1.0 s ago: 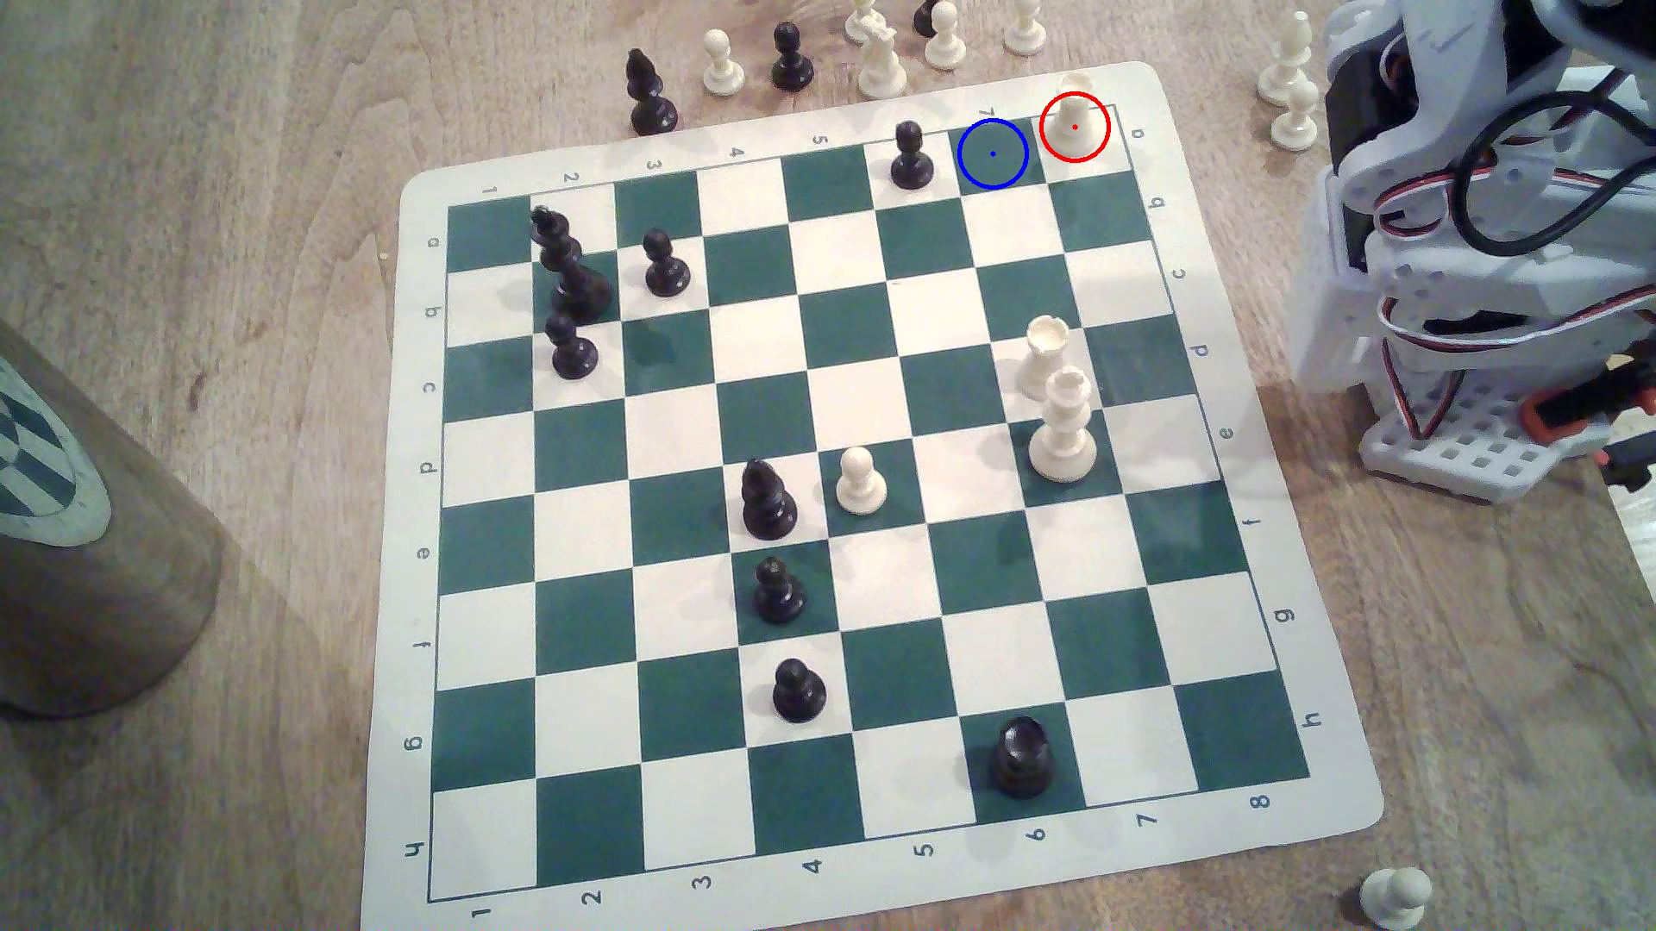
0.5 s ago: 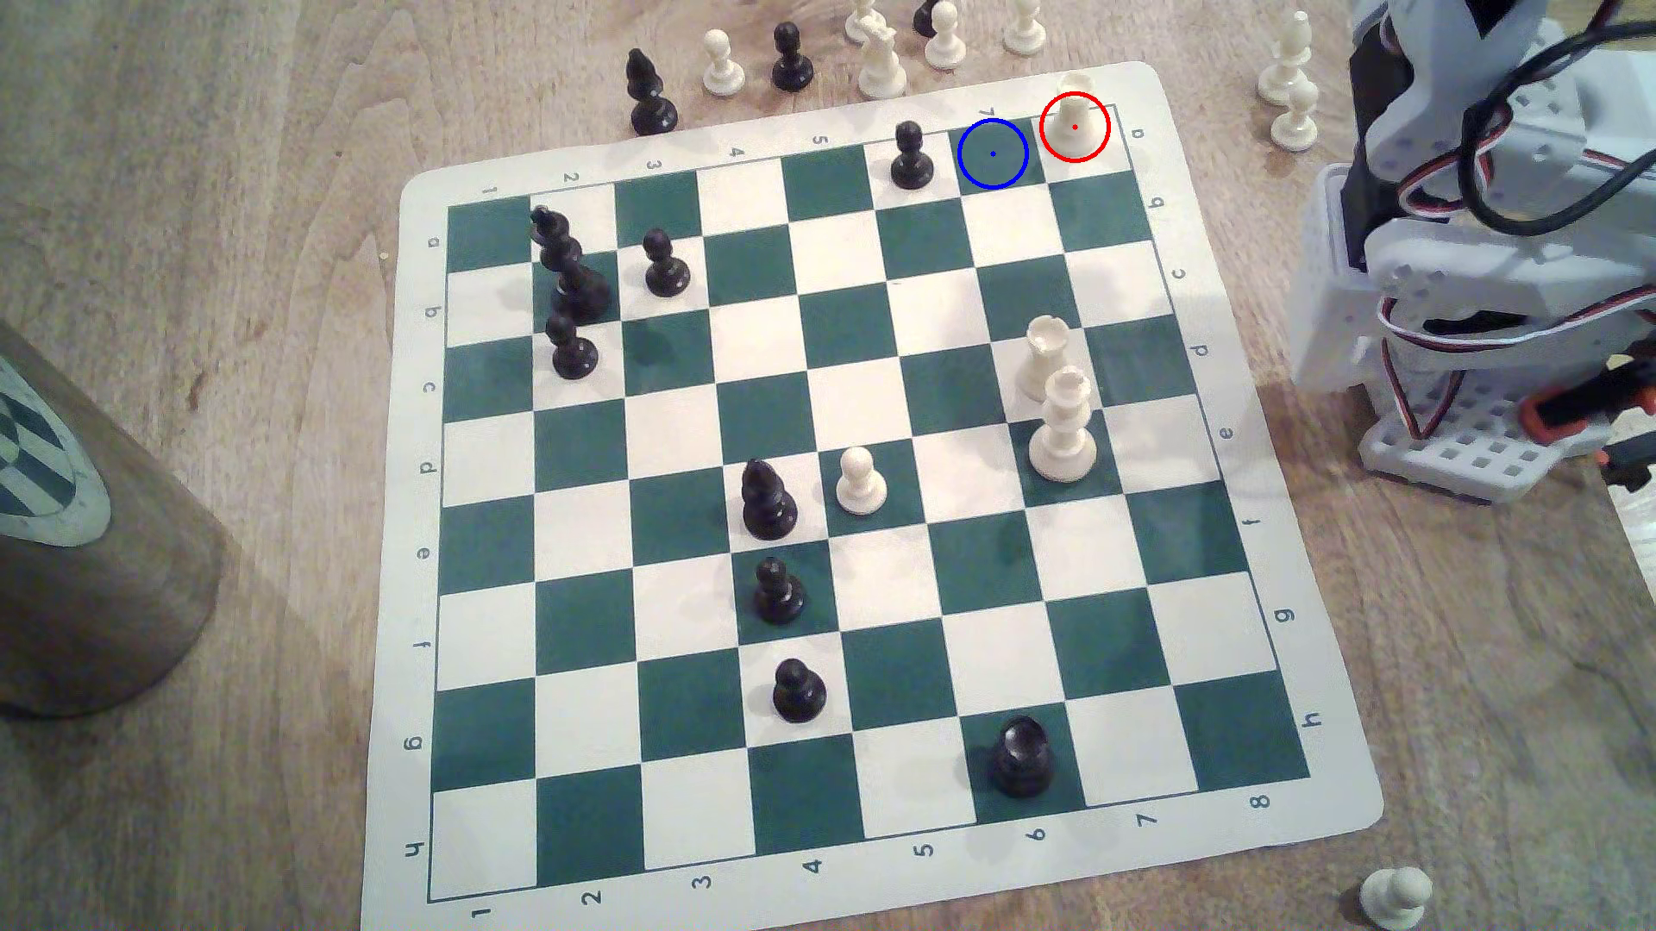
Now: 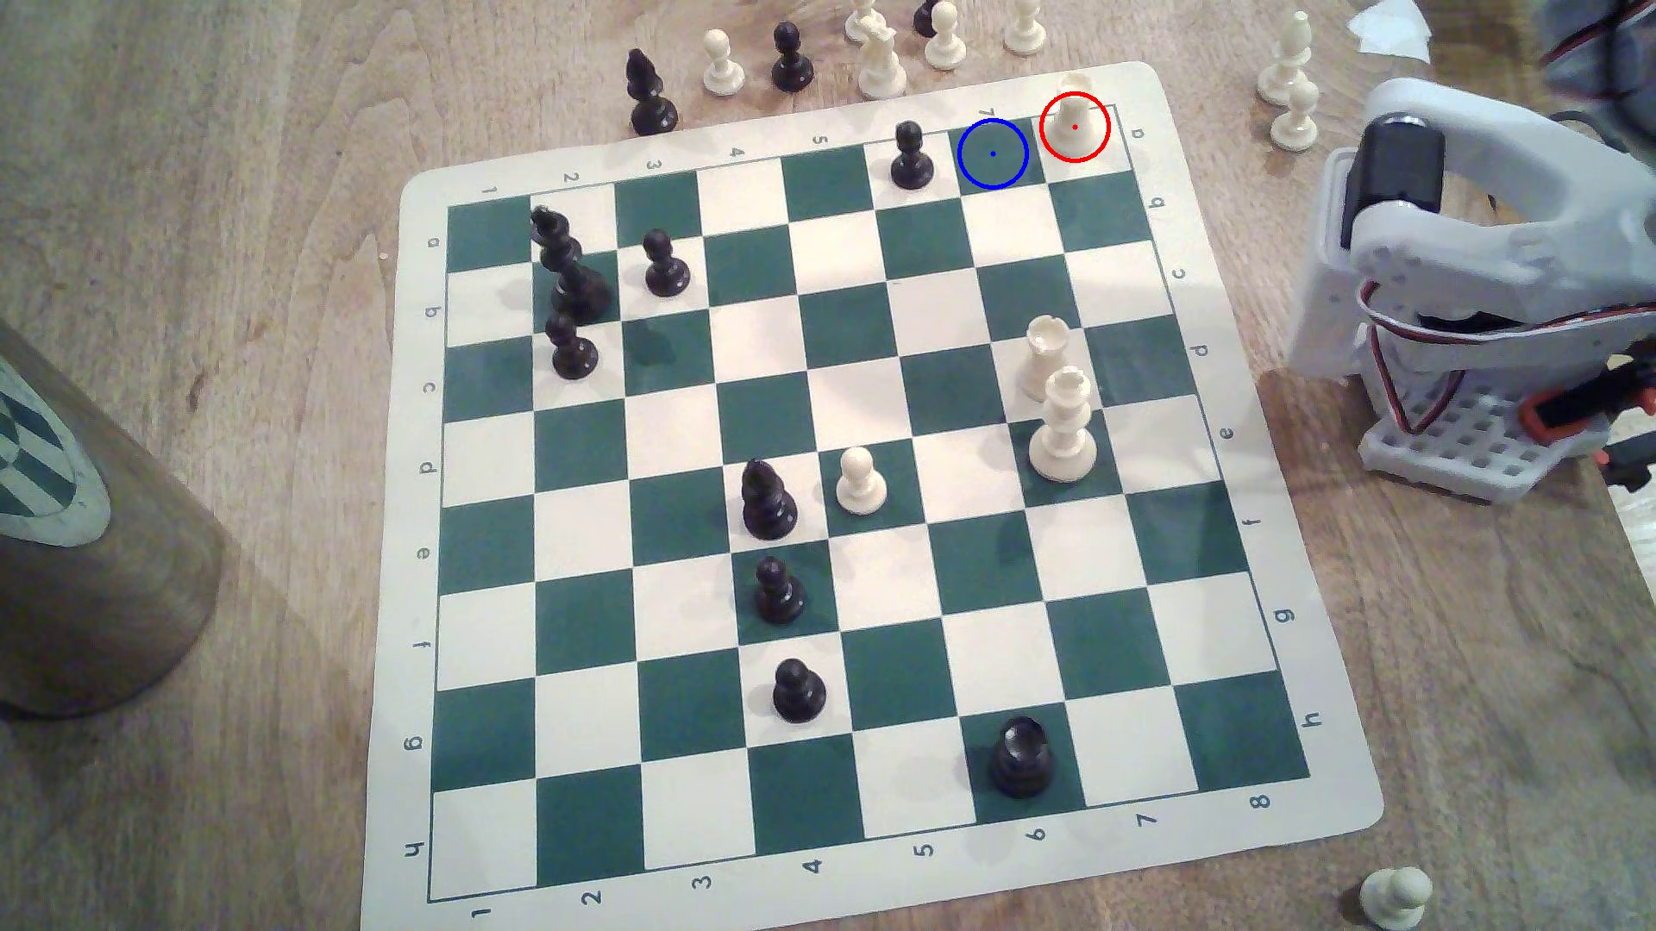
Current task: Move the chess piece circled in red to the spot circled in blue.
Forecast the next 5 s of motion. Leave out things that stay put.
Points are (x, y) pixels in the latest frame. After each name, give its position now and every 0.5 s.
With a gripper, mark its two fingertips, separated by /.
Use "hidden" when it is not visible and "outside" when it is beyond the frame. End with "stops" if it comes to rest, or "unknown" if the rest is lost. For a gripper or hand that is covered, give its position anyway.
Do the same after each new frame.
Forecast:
white chess piece: (1074, 122) (1074, 122) (1074, 122) (1074, 122) (1074, 122) (1074, 122) (1074, 122) (1074, 122) (1076, 119) (1055, 70) (999, 44)
white gripper with red tips: outside outside outside (1054, 53)/(1117, 20) (1087, 145)/(1153, 104) (1073, 159)/(1134, 123) (1040, 124)/(1097, 106) (1048, 122)/(1089, 109) (1063, 122)/(1092, 109) (1040, 70)/(1072, 58) (983, 43)/(1016, 33)

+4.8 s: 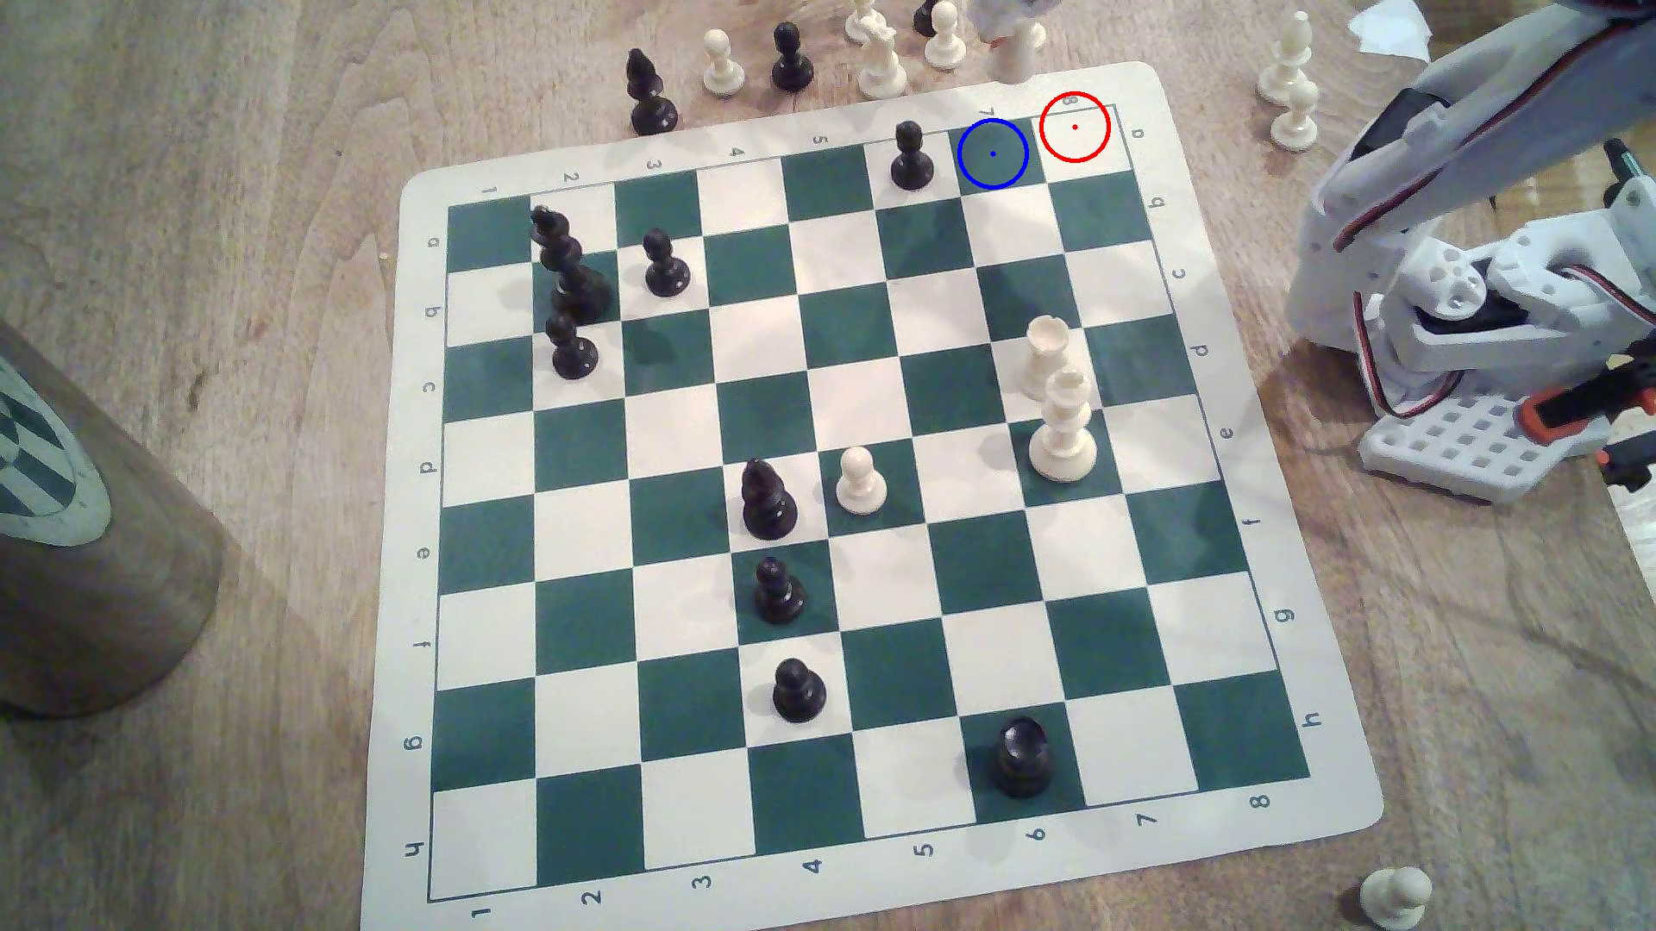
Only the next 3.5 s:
white chess piece: (1019, 28) (968, 67) (975, 89) (983, 110) (991, 132) stops
white gripper with red tips: (1004, 28)/(1038, 18) (952, 65)/(983, 54) (960, 86)/(992, 76) (968, 108)/(1001, 97) (976, 129)/(1009, 119) (966, 128)/(1009, 116) (957, 127)/(1009, 113) (950, 127)/(1009, 111)

